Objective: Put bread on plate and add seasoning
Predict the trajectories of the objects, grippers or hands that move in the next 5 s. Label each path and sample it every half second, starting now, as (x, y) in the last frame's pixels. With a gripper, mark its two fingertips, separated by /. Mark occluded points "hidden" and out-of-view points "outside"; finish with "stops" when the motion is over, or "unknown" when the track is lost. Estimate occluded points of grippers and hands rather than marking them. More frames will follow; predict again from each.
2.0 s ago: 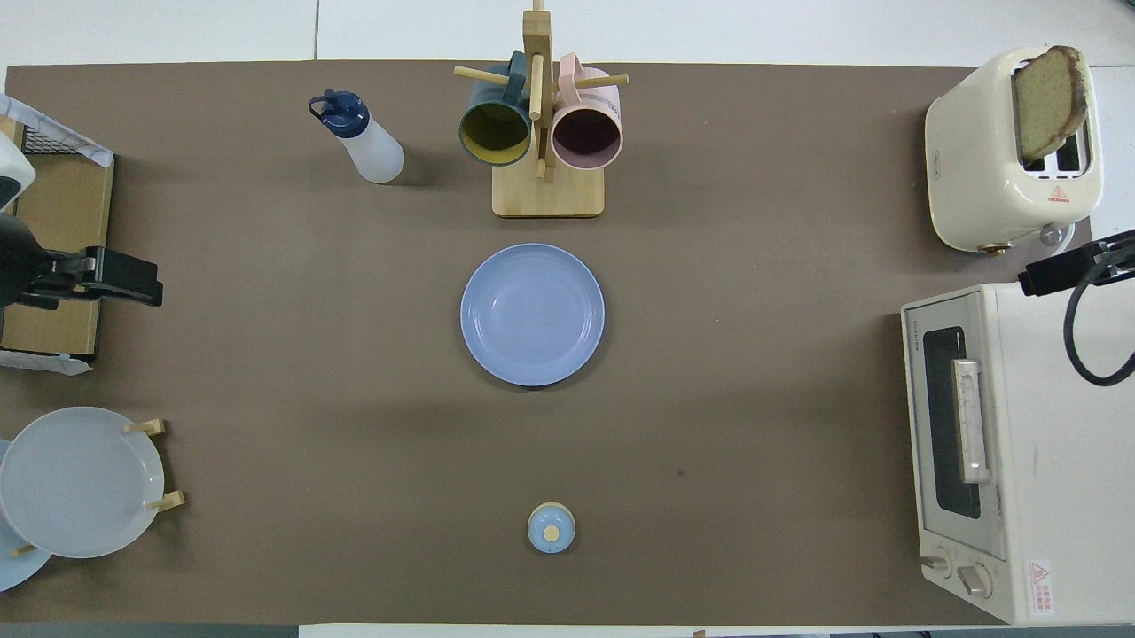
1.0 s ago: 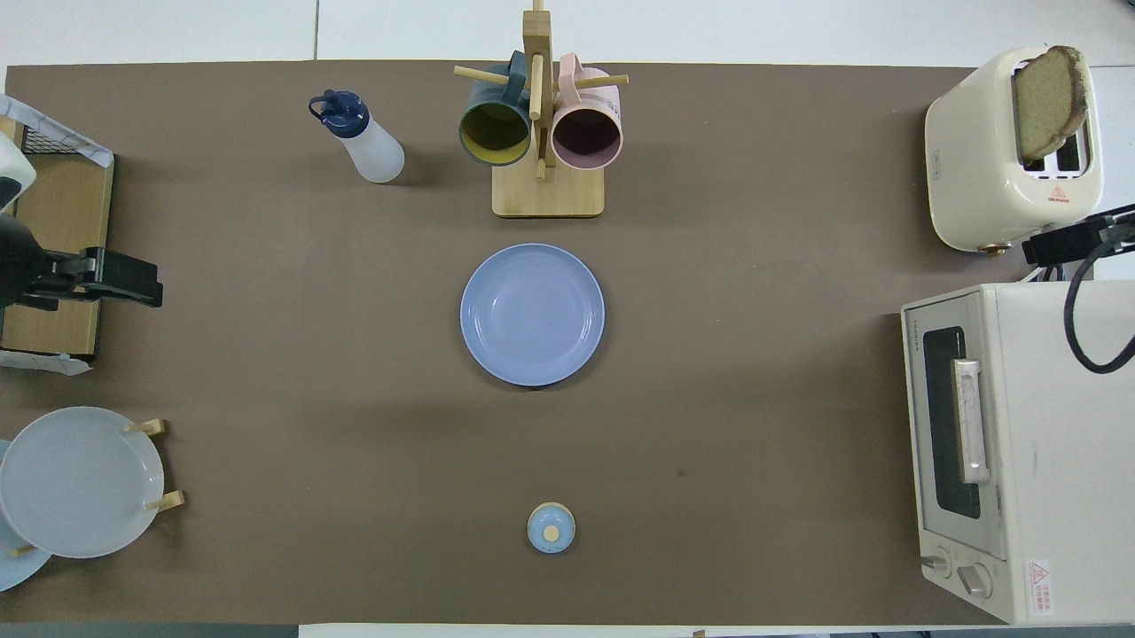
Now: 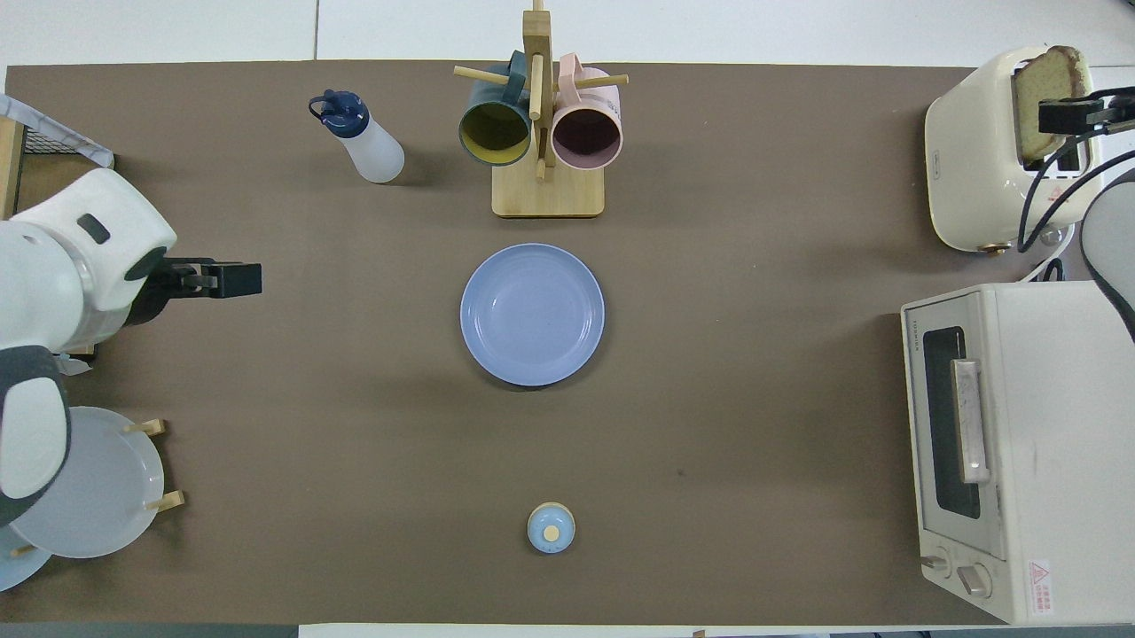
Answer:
slice of bread: (1050, 103) (1050, 103) (1050, 103) (1056, 96) (1085, 71) (893, 178) (764, 246) (654, 269) (573, 290) (540, 311) (542, 318)
robot's left gripper: (290, 272)/(209, 267) (342, 253)/(270, 248) (377, 239)/(313, 235) (398, 218)/(337, 216) (408, 192)/(346, 194) (399, 173)/(337, 175) (404, 159)/(342, 160) (397, 142)/(334, 143) (386, 130)/(323, 132) (390, 133)/(327, 134) (394, 139)/(332, 140)
robot's right gripper: outside/(1043, 95) (1117, 70)/(1036, 89) (1103, 70)/(1049, 86) (1085, 71)/(1076, 75) (1103, 58)/(1095, 62) (905, 155)/(898, 158) (771, 217)/(765, 219) (648, 252)/(643, 252) (572, 275)/(566, 275) (553, 302)/(548, 302) (573, 303)/(553, 306)

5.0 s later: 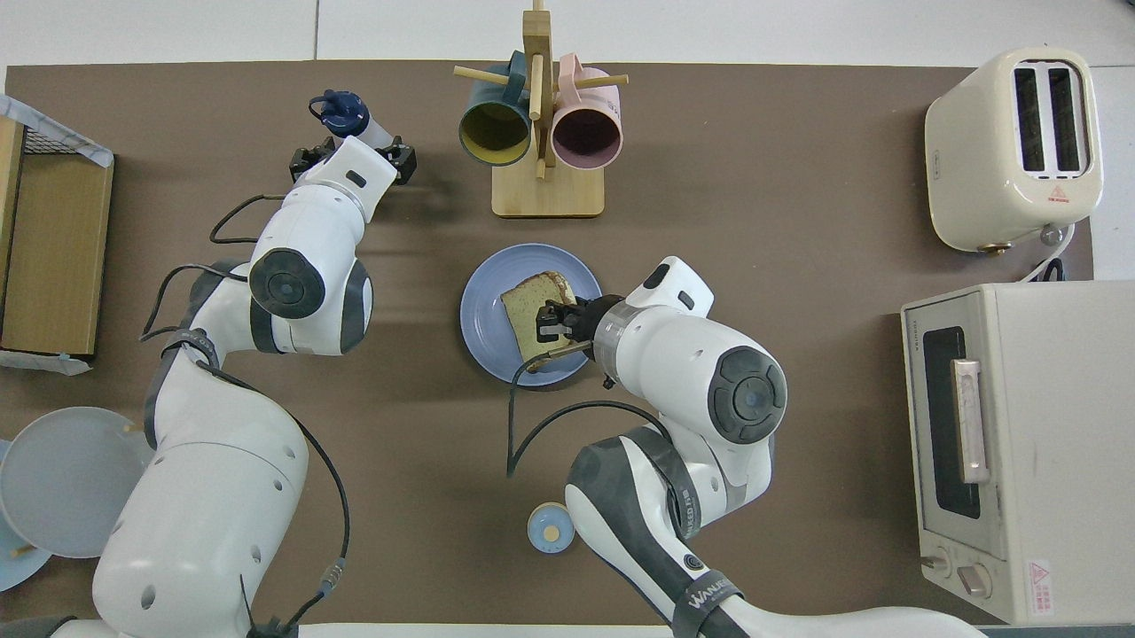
seasoning bottle with blue cap: (362, 138) (357, 137) (353, 135) (338, 128) (315, 149) (323, 202) (371, 321) (403, 355) stops
robot's left gripper: (394, 139)/(332, 140) (381, 136)/(346, 137) (376, 129)/(344, 130) (358, 123)/(324, 119) (334, 183)/(301, 166) (319, 277)/(300, 246) (377, 356)/(368, 319) (400, 388)/(395, 349) stops
robot's right gripper: (575, 303)/(551, 307) (601, 296)/(537, 304) (626, 272)/(562, 277) (603, 295)/(538, 304) (616, 293)/(542, 301) (602, 289)/(524, 266) (565, 304)/(488, 267) (506, 325)/(453, 302) (482, 320)/(446, 305) (487, 319)/(455, 305) (477, 329)/(446, 317)

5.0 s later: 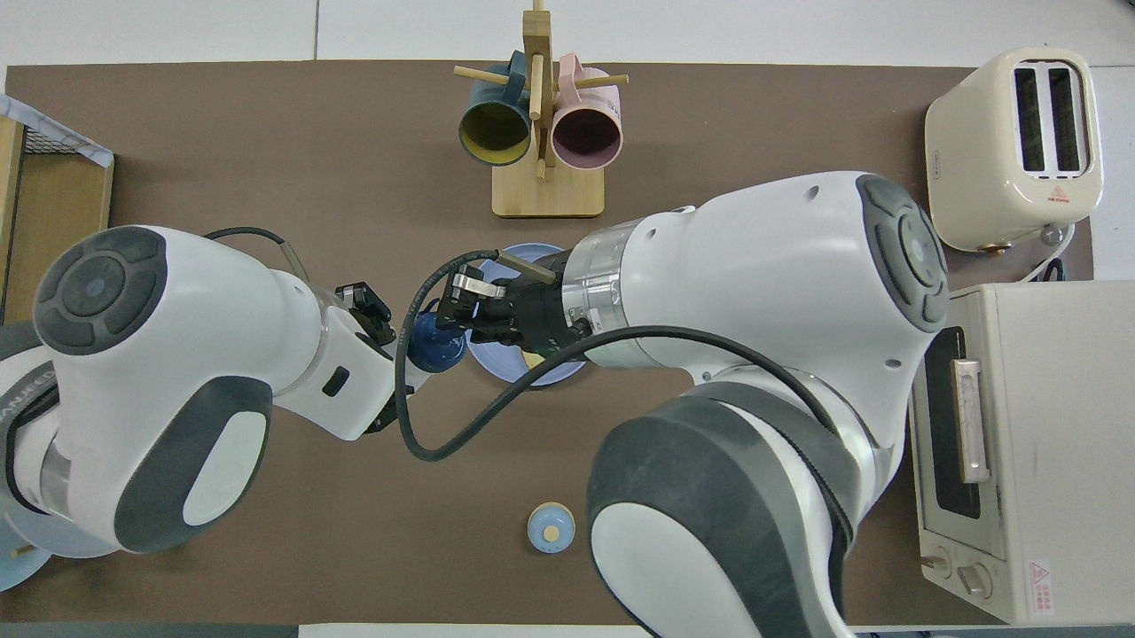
seasoning bottle with blue cap: (406, 360) (404, 358) (403, 357) (403, 356) (403, 355) (404, 355) (407, 356) (406, 353) (405, 341) (429, 327) hidden
robot's left gripper: (402, 385)/(397, 346) (402, 383)/(397, 344) (402, 381)/(397, 342) (401, 380)/(396, 341) (401, 379)/(395, 340) (402, 379)/(397, 340) (403, 380)/(397, 340) (402, 375)/(396, 336) (387, 355)/(380, 317) (396, 345)/(390, 309) (387, 343)/(383, 308)
robot's right gripper: (478, 329)/(446, 316) (474, 326)/(447, 315) (470, 320)/(450, 312) (466, 316)/(456, 312) (468, 310)/(464, 308) (487, 280)/(484, 278) (510, 285)/(484, 265) (706, 278)/(629, 260) (979, 273)/(881, 270) (1070, 302)/(967, 305) (1075, 296)/(973, 302)

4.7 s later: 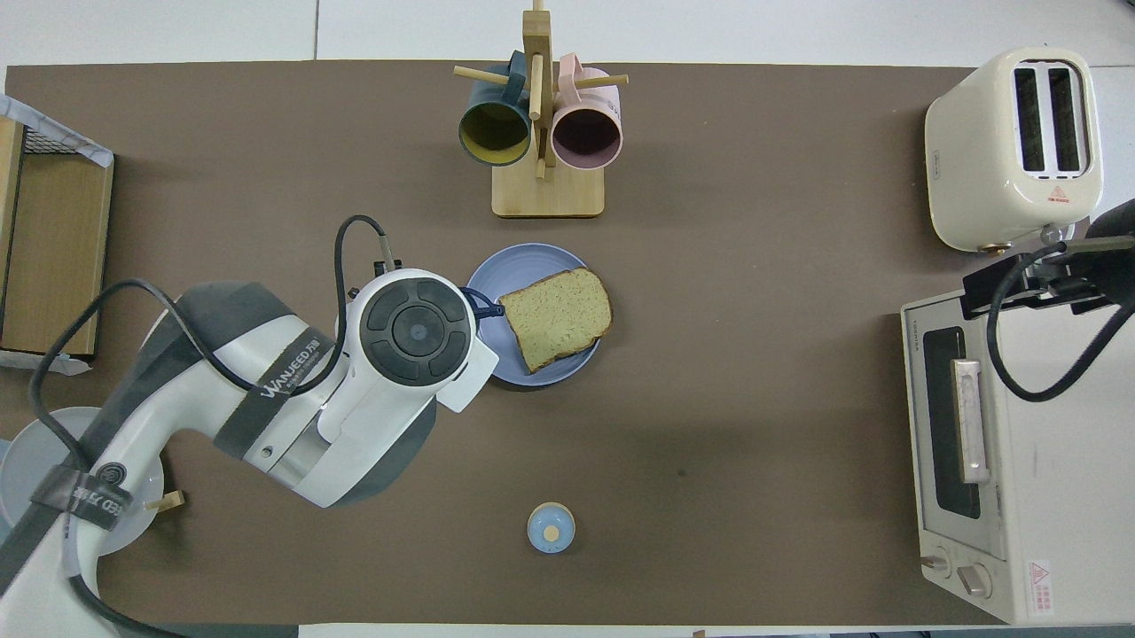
seasoning bottle with blue cap: (434, 323) hidden (417, 328) (408, 329) (407, 327) (408, 322) (408, 316) (428, 304) (433, 299) (425, 285) (429, 283)
robot's left gripper: (388, 341)/(384, 306) (403, 348)/(399, 313) (401, 346)/(399, 312) (383, 346)/(381, 311) (376, 344)/(375, 308) (388, 337)/(388, 301) (376, 315)/(380, 278) (400, 307)/(406, 271) (416, 312)/(424, 276) (379, 272)/(385, 236) (412, 295)/(422, 260)
robot's right gripper: (1073, 300)/(971, 306) (1082, 295)/(980, 299) (1120, 283)/(1018, 284) stops

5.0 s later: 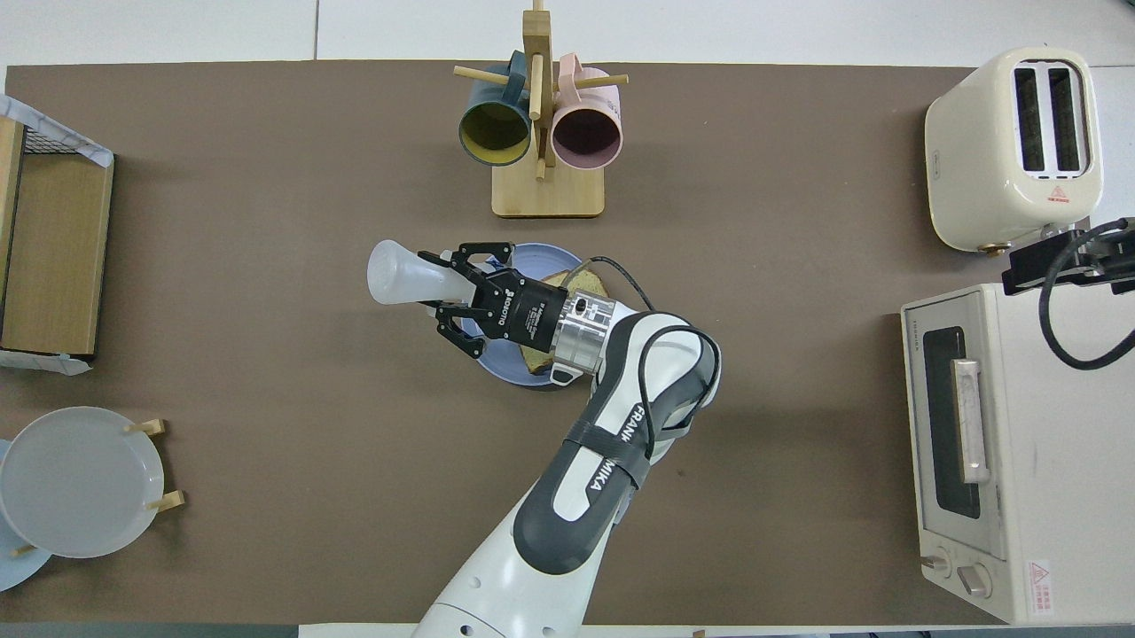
seasoning bottle with blue cap: (429, 284) (424, 282) (419, 280) (443, 299) (417, 285) (351, 254) (310, 196) (313, 145) (315, 146) (332, 155) (357, 162)
robot's left gripper: (408, 291)/(417, 256) (405, 303)/(415, 268) (393, 287)/(402, 253) (423, 309)/(435, 275) (373, 283)/(378, 247) (304, 257)/(293, 218) (271, 224)/(242, 192) (315, 174)/(278, 158) (331, 155)/(295, 152) (367, 158)/(335, 157) (382, 159)/(351, 156)

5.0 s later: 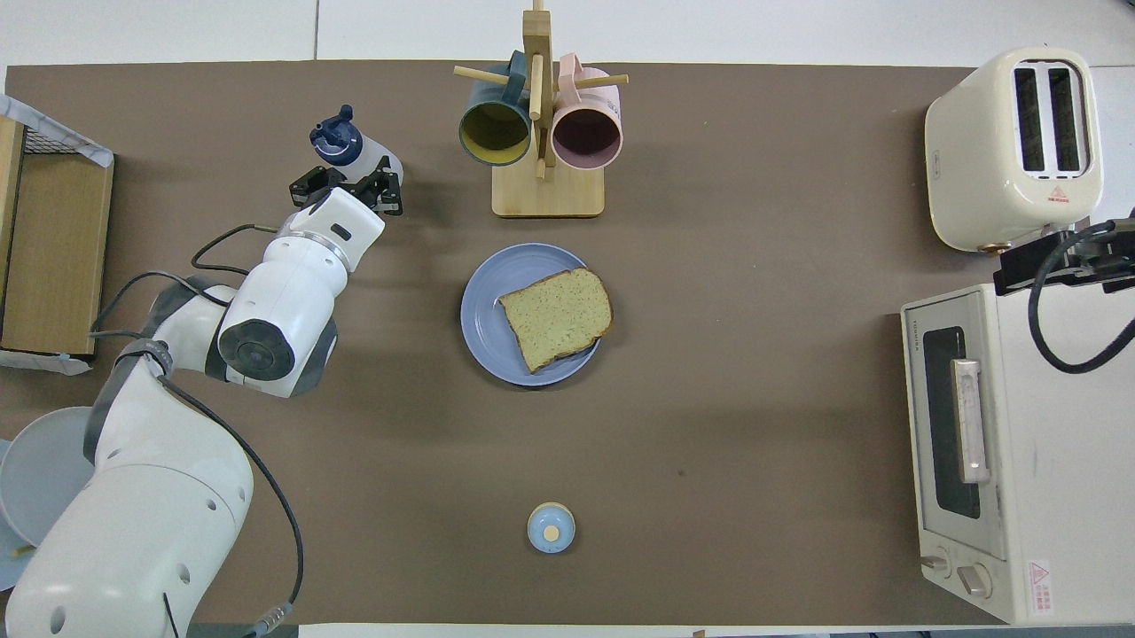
robot's left gripper: (382, 158)/(351, 156) (380, 164)/(350, 162) (376, 164)/(350, 161) (383, 168)/(324, 163) (384, 171)/(322, 167) (376, 180)/(314, 176) (388, 223)/(326, 220) (436, 276)/(370, 269) (442, 293)/(366, 286) (325, 284)/(231, 290) (175, 265)/(71, 270)

